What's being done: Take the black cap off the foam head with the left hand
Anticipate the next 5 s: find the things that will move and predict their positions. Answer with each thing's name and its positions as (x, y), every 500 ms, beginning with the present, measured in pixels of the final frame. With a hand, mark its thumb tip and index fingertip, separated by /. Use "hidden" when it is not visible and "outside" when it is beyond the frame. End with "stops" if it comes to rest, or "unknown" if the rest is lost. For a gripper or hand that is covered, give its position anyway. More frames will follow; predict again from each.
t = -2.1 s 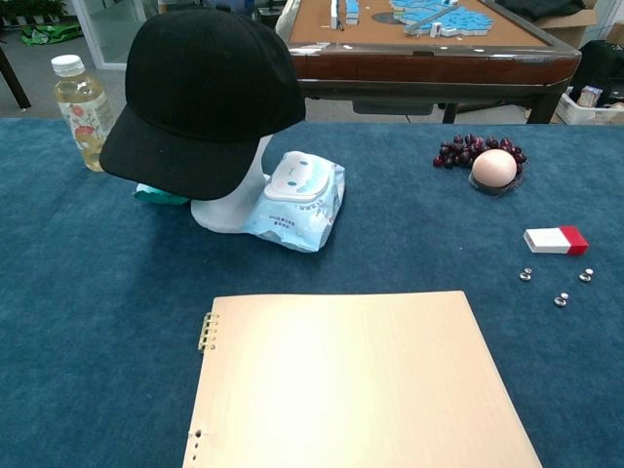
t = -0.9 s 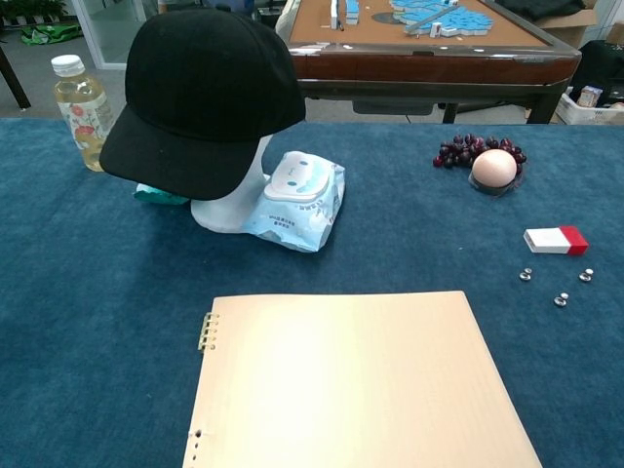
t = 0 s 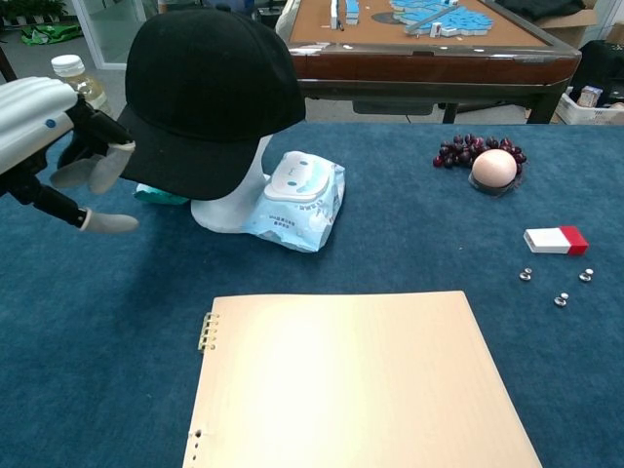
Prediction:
black baseball cap: (203, 101) (203, 101) (204, 99) (206, 87) (205, 83) (205, 78) (205, 72) (203, 64) (203, 52) (203, 40) (204, 31)
left robot hand: (137, 224)/(96, 191) (167, 218)/(132, 188) (174, 195)/(138, 166) (170, 171)/(143, 136) (164, 160)/(165, 105) (163, 148)/(157, 102) (162, 128)/(163, 104) (157, 107)/(161, 95) (167, 66)/(171, 56) (178, 23)/(178, 18) (183, 0)/(181, 0)

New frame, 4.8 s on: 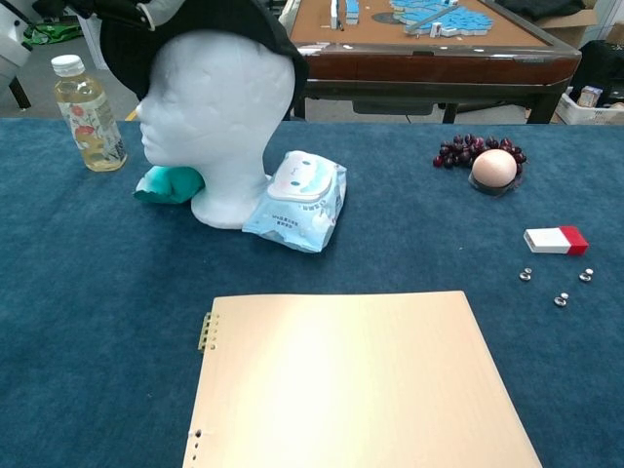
black baseball cap: (203, 34) (207, 25) (201, 18) (195, 18) (145, 34) (100, 47) (73, 57) (63, 77) (57, 111) (55, 148) (55, 188)
left robot hand: (183, 0)/(181, 0) outside outside outside outside outside outside (21, 31)/(24, 22) (5, 92)/(11, 80) (0, 160)/(10, 148) (0, 218)/(36, 181)

